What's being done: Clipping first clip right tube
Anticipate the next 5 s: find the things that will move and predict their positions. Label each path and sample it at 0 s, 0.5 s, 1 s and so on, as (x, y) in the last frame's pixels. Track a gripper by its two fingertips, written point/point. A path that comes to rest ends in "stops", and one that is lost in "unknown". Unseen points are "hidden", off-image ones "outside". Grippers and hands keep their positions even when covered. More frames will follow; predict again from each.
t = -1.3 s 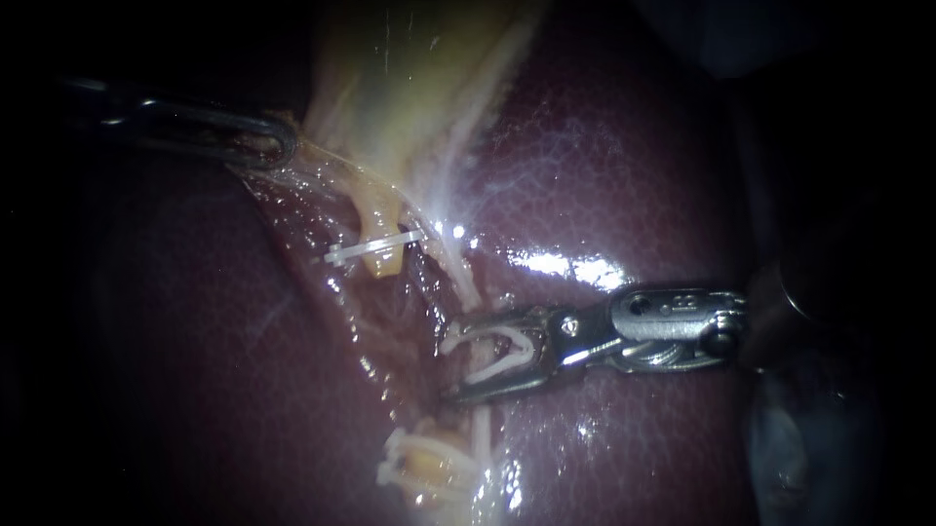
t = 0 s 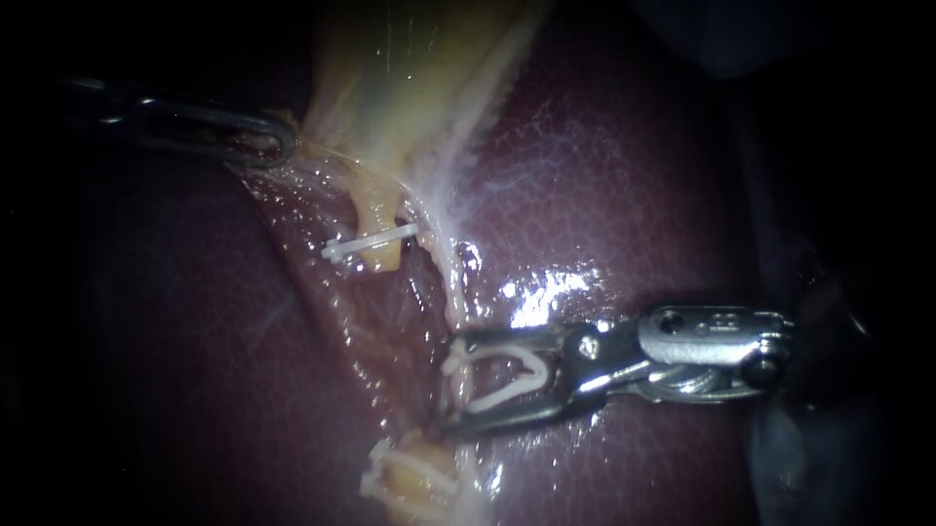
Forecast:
white surgical clip: (497, 376) (534, 361) (526, 353) (499, 360) (475, 367) (464, 385) (460, 398) (456, 402) (452, 406) (446, 420) (441, 434)
thin pale pink tube: (461, 346) (461, 346) (460, 346) (447, 345) (437, 345) (441, 347) stops
right gripper: (446, 343)/(436, 431) (484, 330)/(480, 413) (481, 326)/(478, 400) (451, 333)/(454, 405) (427, 345)/(438, 412) (416, 367)/(438, 432) (412, 380)/(430, 446) (409, 384)/(413, 448) (407, 387)/(396, 450) (396, 408)/(390, 457) (386, 429)/(383, 465)

